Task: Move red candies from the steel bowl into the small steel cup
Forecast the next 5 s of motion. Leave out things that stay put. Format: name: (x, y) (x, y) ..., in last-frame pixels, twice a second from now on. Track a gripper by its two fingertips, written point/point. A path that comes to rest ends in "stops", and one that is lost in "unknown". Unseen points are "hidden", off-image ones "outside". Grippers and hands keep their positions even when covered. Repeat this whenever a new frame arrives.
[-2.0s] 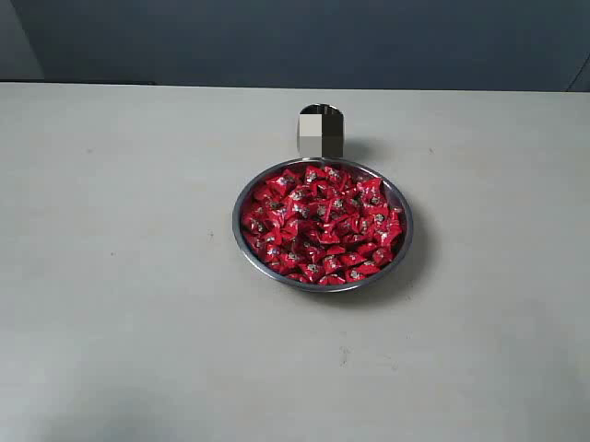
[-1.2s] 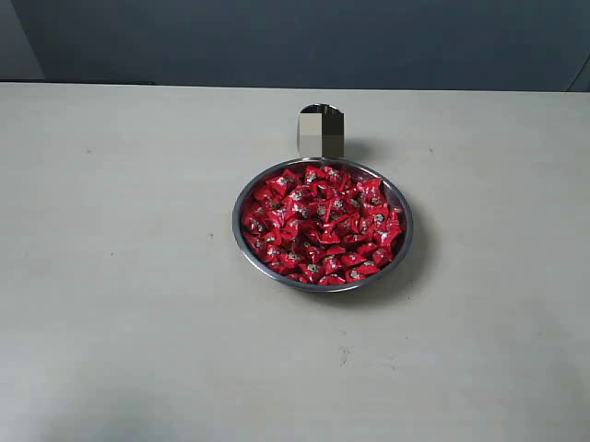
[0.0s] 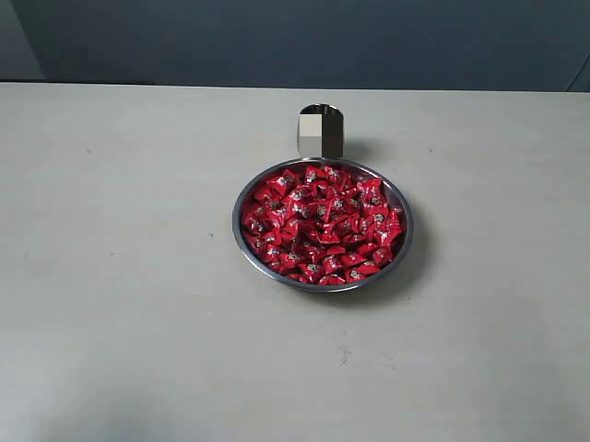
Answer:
red wrapped candy: (300, 195) (300, 195) (300, 195) (300, 195) (300, 195) hidden hidden hidden (298, 190) (299, 181) (312, 145)
robot's right gripper: outside outside outside (540, 153)/(545, 152) (359, 208)/(386, 200) (284, 213)/(307, 204) (282, 218)/(303, 208) (293, 199)/(295, 198) (291, 182)/(292, 181) (288, 182)/(289, 181) (283, 170)/(284, 170)

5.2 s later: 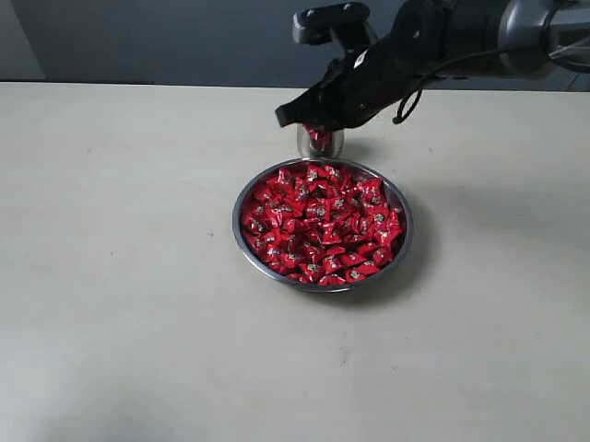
red wrapped candy: (316, 133) (318, 116) hidden hidden hidden hidden hidden hidden hidden hidden hidden
red wrapped candy: (297, 202) (297, 202) (297, 202) (297, 202) (297, 202) (298, 195) (302, 164) (308, 127) (315, 116) hidden hidden
robot's right gripper: (310, 122)/(312, 122) (314, 109)/(316, 109) (303, 105)/(325, 103) (275, 145)/(299, 139) (287, 192)/(315, 178) (292, 206)/(305, 201) (296, 169)/(309, 162) (299, 109)/(313, 103) (307, 116)/(334, 111) (271, 148)/(300, 139) (253, 193)/(281, 182)

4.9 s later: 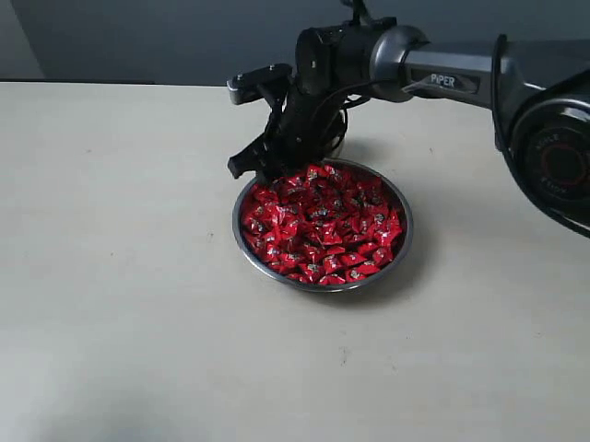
red wrapped candy: (273, 183) (285, 169) (309, 130) hidden hidden hidden hidden hidden hidden hidden hidden
red wrapped candy: (290, 228) (290, 228) (290, 228) (290, 228) (290, 228) (291, 229) (297, 232) (307, 166) (316, 115) (317, 120) hidden
red wrapped candy: (277, 215) (277, 215) (277, 215) (277, 215) (277, 215) (276, 216) (277, 218) (284, 218) (289, 218) stops
robot's right gripper: (253, 189)/(281, 178) (276, 166)/(277, 166) (319, 109)/(321, 109) (307, 110)/(332, 108) (270, 186)/(290, 178) (280, 230)/(299, 220) (291, 234)/(293, 233) (291, 171)/(293, 170) (322, 102)/(324, 102) (305, 112)/(329, 108) (275, 173)/(305, 162)

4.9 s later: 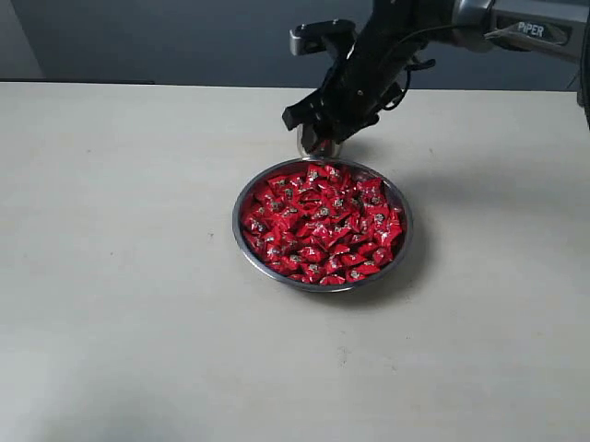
red wrapped candy: (289, 218) (290, 219) (290, 214) (300, 170) (309, 126) hidden hidden hidden hidden hidden hidden
red wrapped candy: (256, 211) (256, 211) (256, 211) (256, 211) (256, 211) (256, 211) (256, 211) (261, 203) (286, 163) (312, 123) (320, 113)
robot's right gripper: (297, 149)/(327, 141) (267, 227)/(294, 209) (277, 214)/(289, 205) (279, 129)/(293, 121) (311, 114)/(325, 112) (306, 95)/(332, 91) (277, 159)/(301, 150) (252, 214)/(274, 201) (268, 182)/(269, 182) (299, 90)/(300, 90) (320, 109)/(321, 108)

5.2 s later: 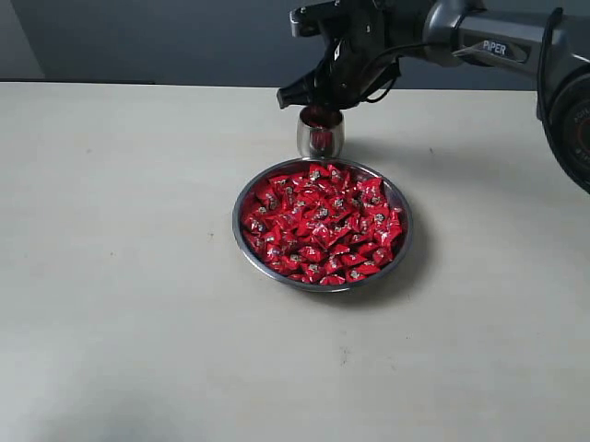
red wrapped candy: (287, 194) (287, 194) (287, 194) (288, 165) (290, 135) (299, 122) (314, 120) hidden hidden hidden hidden
red wrapped candy: (278, 183) (278, 183) hidden hidden (281, 185) (281, 185) (281, 185) (281, 186) (281, 188) (284, 177) (289, 157)
robot's right gripper: (317, 114)/(321, 113) (285, 143)/(314, 130) (261, 199)/(288, 183) (289, 199)/(291, 197) (284, 153)/(285, 153) (311, 88)/(311, 88) (304, 110)/(335, 106) (280, 144)/(298, 138) (264, 193)/(293, 180) (266, 196)/(286, 187) (275, 154)/(285, 149)

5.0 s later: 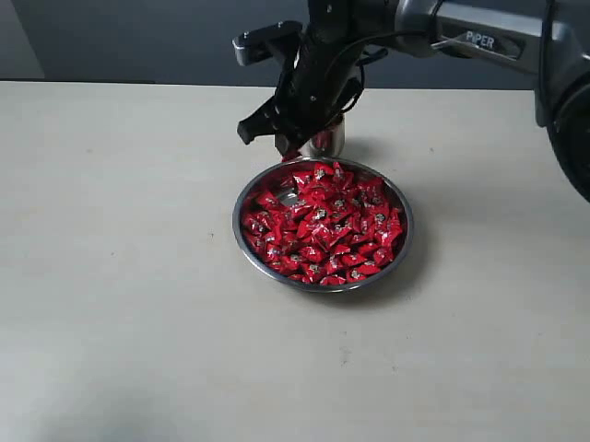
red wrapped candy: (289, 157) (305, 123) (310, 122) (313, 122) hidden hidden hidden hidden (313, 119) hidden hidden
red wrapped candy: (267, 200) (267, 200) (267, 200) (267, 200) (267, 200) hidden hidden hidden (324, 119) hidden hidden
robot's right gripper: (275, 154)/(285, 149) (313, 93)/(322, 91) (311, 109)/(323, 107) (300, 118)/(329, 111) (250, 185)/(278, 171) (254, 211)/(278, 198) (260, 192)/(272, 186) (297, 97)/(310, 93) (310, 110)/(336, 106) (298, 140)/(327, 134) (259, 211)/(285, 196)

